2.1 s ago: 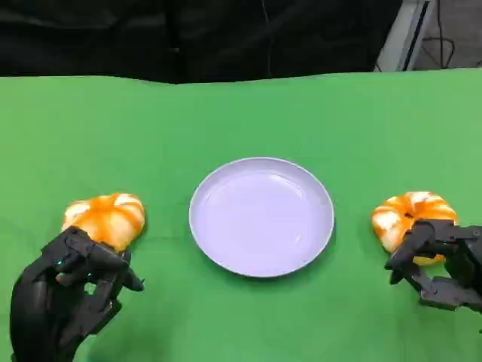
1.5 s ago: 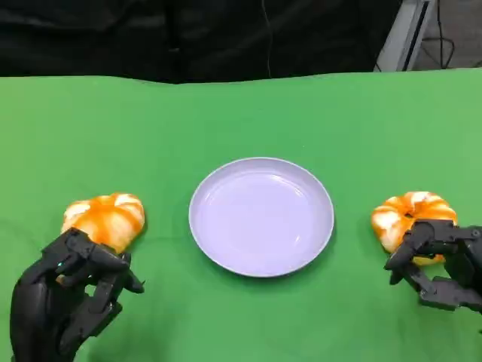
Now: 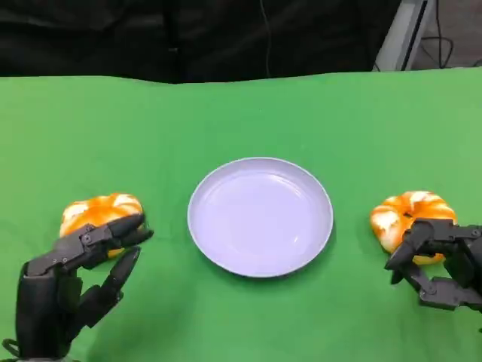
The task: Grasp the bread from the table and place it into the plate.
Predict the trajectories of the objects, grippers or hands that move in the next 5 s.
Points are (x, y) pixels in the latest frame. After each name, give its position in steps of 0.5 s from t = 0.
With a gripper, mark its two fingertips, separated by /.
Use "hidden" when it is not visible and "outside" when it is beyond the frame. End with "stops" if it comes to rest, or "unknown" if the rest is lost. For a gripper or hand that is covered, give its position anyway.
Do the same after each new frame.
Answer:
left gripper: (137, 248)/(144, 217) (139, 254)/(130, 203) (140, 260)/(116, 189) (143, 264)/(120, 190) (144, 266)/(123, 189) (139, 259)/(119, 184) (137, 258)/(117, 182) (132, 249)/(110, 174) (126, 241)/(103, 166) (128, 241)/(108, 169) (138, 244)/(121, 173)

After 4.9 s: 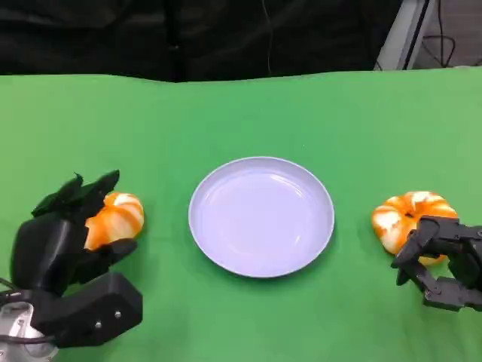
orange and white round bread: (104, 224) (104, 224) (102, 224) (101, 223) (102, 224) (102, 224) (102, 223) (104, 221) (103, 219) (106, 217) (119, 206)
left gripper: (136, 243)/(118, 171) (147, 251)/(134, 181) (139, 253)/(126, 186) (132, 256)/(118, 192) (121, 255)/(116, 193) (117, 254)/(117, 195) (117, 251)/(120, 200) (117, 246)/(122, 205) (117, 243)/(119, 212) (122, 241)/(122, 212) (136, 232)/(139, 208)

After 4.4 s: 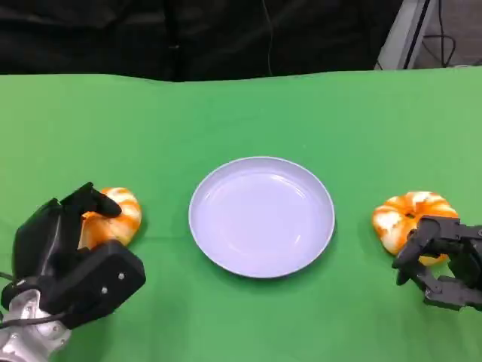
orange and white round bread: (103, 219) (117, 208) (130, 197) (144, 186) (176, 185) (205, 184) (225, 186) (239, 191) (255, 196) (264, 202) (262, 210)
left gripper: (119, 243)/(119, 213) (134, 234)/(136, 209) (148, 225)/(152, 206) (163, 216)/(169, 202) (194, 216)/(200, 203) (223, 214)/(229, 204) (241, 214)/(248, 204) (253, 219)/(260, 208) (267, 225)/(274, 214) (274, 231)/(286, 216) (269, 238)/(288, 209)

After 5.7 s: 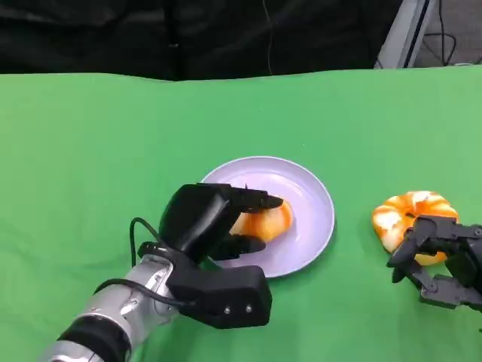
left gripper: (265, 246)/(282, 201) (271, 250)/(281, 191) (268, 239)/(272, 171) (258, 230)/(257, 157) (237, 227)/(230, 152) (216, 225)/(203, 147) (191, 231)/(174, 154) (164, 239)/(143, 165) (143, 245)/(123, 176) (129, 239)/(105, 182) (117, 242)/(107, 198)

